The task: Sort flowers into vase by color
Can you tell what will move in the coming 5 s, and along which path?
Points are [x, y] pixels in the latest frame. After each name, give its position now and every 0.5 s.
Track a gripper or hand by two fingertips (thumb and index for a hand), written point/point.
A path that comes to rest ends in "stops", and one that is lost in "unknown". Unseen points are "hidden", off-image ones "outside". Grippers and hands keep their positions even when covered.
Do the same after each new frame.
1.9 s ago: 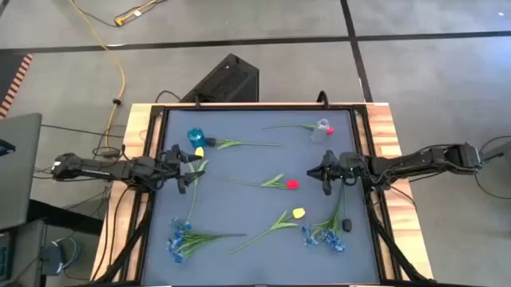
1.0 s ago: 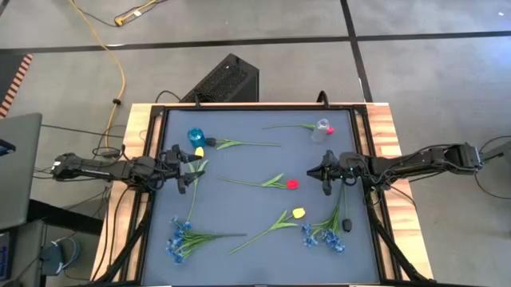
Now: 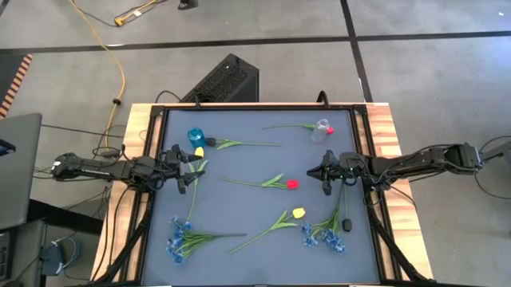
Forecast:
blue flower bunch: [327, 228] [327, 228] [327, 228] [327, 228] [327, 228] [327, 228] [326, 228] [317, 224] [297, 210] [270, 169] [245, 110]
robot's left gripper: [202, 158]/[205, 172] [201, 157]/[204, 166] [196, 144]/[199, 154] [196, 138]/[201, 148] [205, 139]/[208, 153] [219, 141]/[223, 156] [221, 144]/[225, 159] [222, 148]/[225, 163] [222, 148]/[225, 164] [222, 150]/[224, 165] [193, 130]/[204, 141]
robot's right gripper: [306, 174]/[306, 172] [305, 172]/[306, 170] [295, 173]/[294, 170] [303, 192]/[302, 189] [331, 201]/[329, 198] [342, 204]/[334, 198] [340, 207]/[333, 202] [334, 207]/[333, 207] [319, 196]/[318, 195] [275, 170]/[275, 169] [228, 124]/[228, 123]

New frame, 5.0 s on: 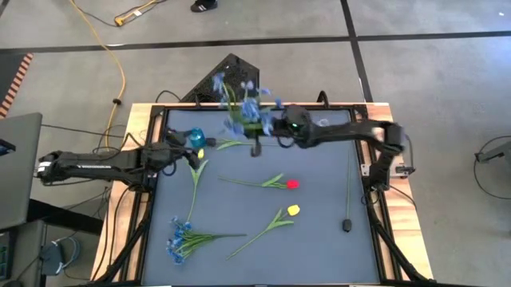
blue flower bunch: [245, 110] [210, 97] [203, 101] [201, 105] [203, 114] [201, 116] [200, 114] [198, 116] [200, 120] stops
robot's left gripper: [193, 130]/[204, 141] [162, 122]/[178, 126] [161, 123]/[177, 127] [161, 123]/[177, 127] [161, 123]/[177, 127] [162, 124]/[178, 128] [179, 134]/[191, 141] [186, 162]/[194, 171] [179, 190]/[185, 199] [204, 214]/[203, 229] [207, 228]/[207, 245]
robot's right gripper: [228, 124]/[228, 123] [198, 112]/[198, 111] [195, 116]/[196, 115] [195, 121]/[195, 120] [195, 128]/[197, 123] [197, 139]/[201, 129] [223, 156]/[224, 146] [257, 172]/[255, 159] [276, 184]/[273, 171] [281, 203]/[276, 188] [275, 215]/[272, 200]

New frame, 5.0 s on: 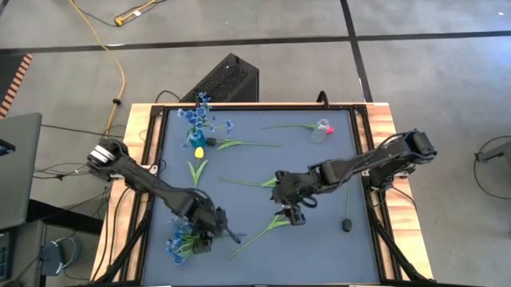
blue flower bunch: [194, 240] [194, 240] [194, 239] [198, 228] [202, 227] [208, 231] [212, 234] [211, 235] [215, 237] [224, 231] [247, 192]
robot's left gripper: [207, 228]/[207, 245] [206, 226]/[206, 243] [205, 228]/[205, 237] [213, 225]/[213, 226] [215, 220]/[215, 220] [215, 220]/[215, 221] [224, 224]/[224, 224] [226, 224]/[226, 225] [228, 217]/[230, 221] [239, 187]/[239, 193] [239, 173]/[240, 180]
robot's right gripper: [275, 215]/[272, 200] [270, 216]/[267, 201] [272, 213]/[269, 201] [278, 216]/[275, 208] [270, 214]/[267, 204] [260, 217]/[257, 208] [242, 215]/[240, 207] [240, 207]/[238, 201] [242, 211]/[242, 211] [253, 212]/[253, 211] [259, 197]/[258, 196]

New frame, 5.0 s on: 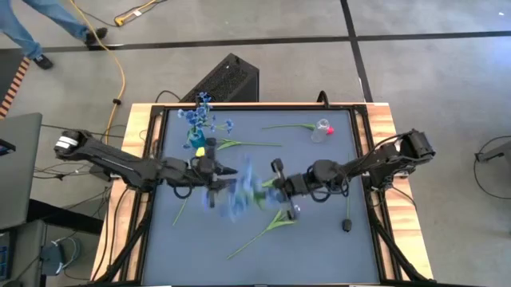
blue flower bunch: [247, 192] [238, 178] [229, 164] [226, 158] [226, 160] [206, 142] [172, 111] [156, 86] [159, 74] [170, 80] [175, 87]
passerby's hand: outside outside outside outside outside outside outside [263, 2]/[267, 3] [301, 14]/[299, 19] [349, 29]/[342, 37] [391, 31]/[390, 39]
robot's left gripper: [239, 173]/[240, 180] [249, 181]/[249, 189] [249, 171]/[250, 179] [251, 169]/[252, 177] [252, 170]/[252, 173] [244, 168]/[244, 168] [201, 134]/[201, 134] [170, 97]/[170, 97] [163, 82]/[163, 82] [180, 97]/[180, 97] [187, 108]/[187, 108]
robot's right gripper: [259, 197]/[258, 196] [252, 185]/[252, 185] [251, 176]/[251, 175] [250, 174]/[250, 173] [251, 177]/[251, 176] [255, 191]/[252, 177] [263, 193]/[260, 177] [265, 193]/[262, 178] [265, 194]/[262, 179] [269, 207]/[265, 192] [269, 207]/[265, 192]

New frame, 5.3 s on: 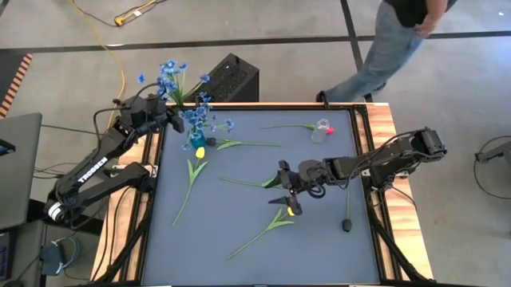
blue flower bunch: [174, 88] [177, 92] [181, 99] [185, 105] [186, 109] stops
passerby's hand: [418, 28]/[422, 37] [405, 26]/[412, 31] [429, 35]/[436, 40] [453, 43]/[460, 49] [471, 71]/[478, 77] [481, 127]/[489, 135] [491, 183]/[499, 193] outside outside outside outside
robot's left gripper: [183, 105]/[183, 105] [185, 111]/[185, 111] [189, 122]/[189, 122] [189, 124]/[191, 125] [185, 129]/[189, 132] [188, 143]/[191, 147] [189, 169]/[191, 172] [193, 185]/[194, 190] [203, 197]/[204, 203] stops
robot's right gripper: [268, 203]/[265, 188] [268, 202]/[265, 187] [268, 202]/[265, 187] [268, 202]/[265, 187] [270, 202]/[267, 188] [276, 205]/[273, 191] [297, 205]/[295, 192] [297, 202]/[297, 189] [258, 165]/[262, 154] [252, 152]/[256, 141] [254, 152]/[258, 143]

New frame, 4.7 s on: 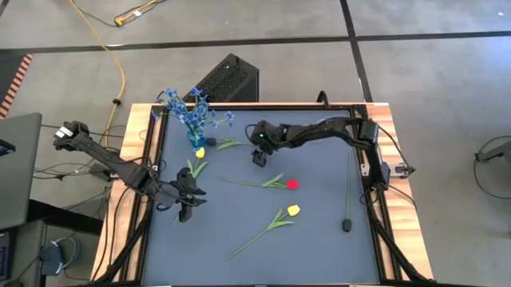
black tulip: [236, 143] [236, 145] [246, 153] [249, 155] [241, 175] [242, 183] [243, 183] [242, 183] [231, 177] [207, 165] [184, 143]
robot's left gripper: [206, 195]/[207, 201] [206, 195]/[206, 201] [206, 195]/[207, 201] [219, 198]/[220, 204] [239, 196]/[239, 203] [254, 187]/[255, 195] [257, 183]/[258, 191] [258, 189]/[258, 189] [249, 184]/[249, 184] [214, 170]/[214, 170] [189, 143]/[189, 143]
robot's right gripper: [252, 153]/[257, 143] [257, 153]/[259, 148] [270, 162]/[270, 161] [274, 168]/[275, 167] [264, 184]/[264, 183] [261, 194]/[260, 194] [260, 193]/[260, 192] [260, 190]/[260, 190] [260, 194]/[258, 184] stops

